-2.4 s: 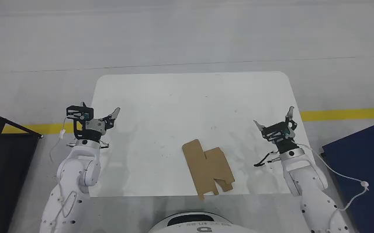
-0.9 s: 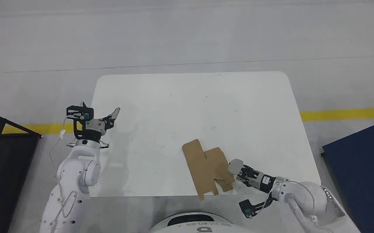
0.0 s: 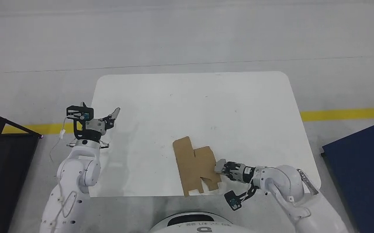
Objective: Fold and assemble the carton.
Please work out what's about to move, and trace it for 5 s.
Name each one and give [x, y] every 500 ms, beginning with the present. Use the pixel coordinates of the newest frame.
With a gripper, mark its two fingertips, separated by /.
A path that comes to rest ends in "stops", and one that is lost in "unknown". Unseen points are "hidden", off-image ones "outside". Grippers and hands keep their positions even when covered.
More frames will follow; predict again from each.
brown cardboard carton: [195, 166] [190, 165] [187, 165] [186, 164] [186, 164] [184, 159] [195, 135] [210, 107] [220, 85] [210, 89] [200, 76]
robot's right gripper: [219, 172]/[214, 164] [211, 167]/[211, 166] [220, 182]/[206, 164] [211, 179]/[201, 163] [211, 181]/[199, 167] [200, 171]/[199, 170] [229, 132]/[230, 132] [229, 131]/[229, 131] [235, 108]/[235, 108] [227, 113]/[227, 113] [219, 125]/[219, 124]

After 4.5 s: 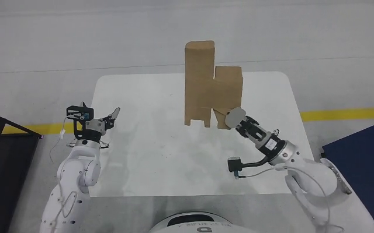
brown cardboard carton: [210, 89] [200, 76] [194, 69] [191, 64] [188, 60] [190, 71] [200, 64] [210, 59] [209, 69] [194, 79] [187, 82]
robot's left gripper: [83, 104]/[121, 109] [83, 104]/[121, 109] [83, 104]/[121, 109] [83, 104]/[121, 109] [83, 104]/[121, 109] [83, 104]/[121, 109] [83, 104]/[121, 109] [132, 116]/[153, 131] [164, 111]/[157, 121] [168, 104]/[160, 108] [172, 101]/[171, 104]
robot's right gripper: [227, 113]/[227, 113] [219, 125]/[219, 124] [225, 93]/[225, 92] [211, 96]/[211, 95] [207, 83]/[207, 82] [208, 89]/[208, 89] [222, 82]/[222, 82] [228, 86]/[228, 85] [228, 86]/[227, 85] [211, 96]/[211, 96] [207, 99]/[207, 99]

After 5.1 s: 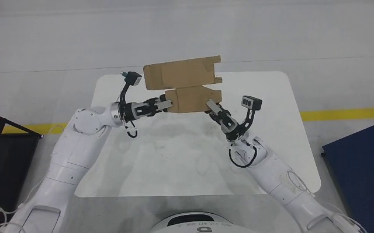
brown cardboard carton: [186, 83] [182, 82] [164, 91] [162, 98] [163, 104] [165, 111] [163, 111] [158, 102] stops
robot's left gripper: [174, 101]/[173, 104] [171, 99]/[171, 99] [153, 99]/[153, 99] [151, 107]/[151, 107] [152, 106]/[153, 107] [157, 110]/[157, 110] [154, 108]/[154, 108] [154, 107]/[154, 107] [149, 105]/[150, 105] [146, 101]/[146, 101] [146, 98]/[146, 99]
robot's right gripper: [207, 99]/[207, 99] [210, 100]/[205, 97] [222, 101]/[215, 80] [191, 91]/[191, 73] [174, 95]/[178, 83] [173, 105]/[176, 94] [168, 122]/[171, 102] [171, 131]/[169, 104] [193, 106]/[195, 79] [165, 100]/[173, 75] [154, 110]/[164, 91]

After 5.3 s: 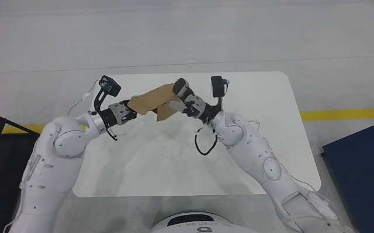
brown cardboard carton: [159, 101] [162, 102] [172, 114] [169, 120] [168, 120] [164, 122] [167, 123] [170, 119] [177, 111] [189, 101] [192, 100]
robot's left gripper: [146, 102]/[147, 102] [147, 104]/[147, 104] [159, 114]/[159, 114] [155, 117]/[155, 117] [153, 115]/[153, 115] [156, 116]/[156, 116] [159, 117]/[159, 118] [165, 110]/[165, 110] [165, 106]/[165, 106] [176, 104]/[176, 104] [174, 103]/[174, 103]
robot's right gripper: [170, 105]/[174, 81] [192, 106]/[190, 78] [205, 102]/[219, 72] [202, 104]/[223, 77] [198, 115]/[219, 86] [186, 122]/[205, 89] [179, 124]/[197, 90] [185, 118]/[206, 85] [193, 111]/[217, 78] [232, 101]/[263, 72] [218, 125]/[238, 89]

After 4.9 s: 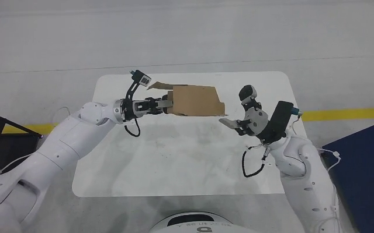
brown cardboard carton: [192, 100] [191, 99] [189, 97] [195, 94] [201, 92] [188, 106] [170, 126] [169, 123] [166, 123] [165, 124] [163, 126]
robot's left gripper: [175, 103]/[175, 103] [174, 105]/[174, 105] [173, 102]/[173, 102] [168, 102]/[165, 97] [150, 112]/[149, 112] [148, 114]/[142, 127] [154, 120]/[148, 128] [163, 121]/[162, 126] [150, 113]/[145, 116] [152, 123]/[149, 127] [158, 126]/[157, 130]
robot's right gripper: [220, 121]/[242, 86] [210, 126]/[232, 91] [213, 115]/[216, 109] [214, 114]/[214, 113] [212, 111]/[212, 111] [194, 133]/[195, 133] [187, 139]/[187, 138] [183, 139]/[183, 138] [183, 137]/[183, 136] [183, 135]/[183, 135] [182, 140]/[182, 140]

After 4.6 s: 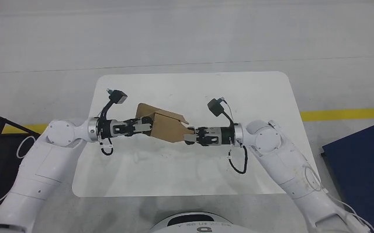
brown cardboard carton: [164, 124] [163, 127] [162, 129] [161, 126] [162, 119] [164, 112] [184, 115] [182, 111] [181, 108] [179, 105] [180, 108]
robot's left gripper: [154, 124]/[151, 128] [160, 127]/[158, 131] [161, 129]/[161, 129] [163, 127]/[163, 127] [154, 102]/[153, 102] [156, 100]/[156, 100] [180, 103]/[180, 102] [179, 96]/[179, 96] [178, 93]/[178, 92] [177, 92]/[176, 91] [181, 97]/[180, 97]
robot's right gripper: [182, 137]/[182, 136] [182, 140]/[182, 140] [185, 138]/[185, 131] [201, 133]/[199, 117] [219, 119]/[220, 98] [222, 104]/[226, 86] [206, 93]/[224, 75] [202, 93]/[218, 73] [195, 93]/[213, 74] [199, 101]/[216, 75] [197, 103]/[217, 77]

